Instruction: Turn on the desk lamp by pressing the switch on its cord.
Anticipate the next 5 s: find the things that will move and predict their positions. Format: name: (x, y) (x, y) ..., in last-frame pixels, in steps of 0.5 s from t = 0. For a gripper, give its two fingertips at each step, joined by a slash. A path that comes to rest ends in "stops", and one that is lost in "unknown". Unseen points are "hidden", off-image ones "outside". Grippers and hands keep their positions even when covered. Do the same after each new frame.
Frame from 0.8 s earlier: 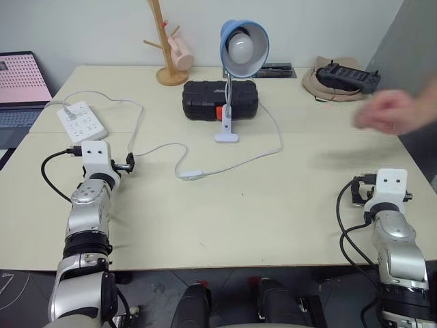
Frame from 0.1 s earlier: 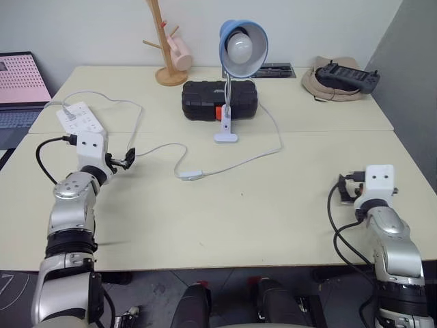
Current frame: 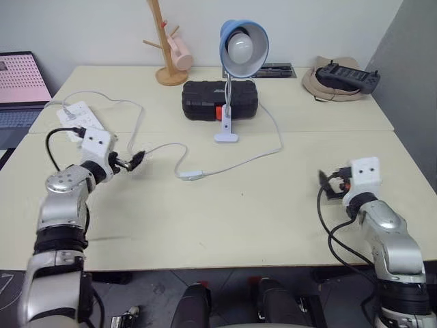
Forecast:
white inline cord switch: (191, 175) (191, 175) (191, 175) (192, 175) (214, 158) (245, 150) (257, 154) (259, 158) (259, 156) stops
left gripper: (145, 152)/(111, 138) (169, 174)/(158, 151) (183, 183)/(183, 162) (189, 182)/(188, 169) (211, 166)/(208, 159) (243, 162)/(239, 158) (257, 167)/(253, 165) (258, 172)/(254, 169) (259, 170)/(255, 168) stops
right gripper: (320, 171)/(358, 167) (272, 191)/(296, 176) (256, 201)/(276, 181) (259, 200)/(281, 181) (262, 194)/(284, 180) (263, 172)/(275, 171) (261, 152)/(265, 160) (253, 155)/(262, 165) (253, 153)/(262, 163) (250, 156)/(260, 165) (250, 157)/(260, 166)

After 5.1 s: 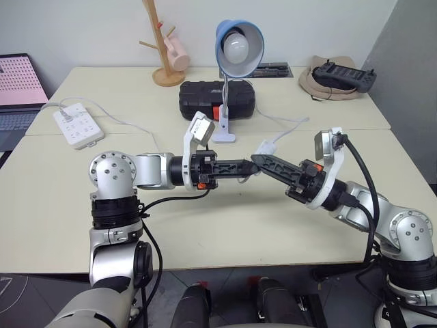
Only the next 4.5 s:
white inline cord switch: (263, 154) (264, 153) (261, 155) (259, 157) (260, 158) (260, 157) (260, 157) (260, 157) (249, 151) (225, 161)
left gripper: (260, 168)/(257, 165) (262, 169)/(257, 166) (259, 171)/(255, 168) (258, 173)/(254, 170) (259, 174)/(255, 170) (259, 174)/(255, 171) (259, 174)/(255, 171) (259, 174)/(255, 170) (248, 165)/(244, 162) (223, 169)/(219, 161)
right gripper: (251, 156)/(260, 165) (253, 155)/(262, 165) (258, 157)/(265, 164) (262, 158)/(267, 164) (259, 158)/(265, 165) (253, 159)/(261, 166) (251, 160)/(259, 167) (254, 160)/(261, 168) (278, 171)/(283, 170) (275, 186)/(295, 171)

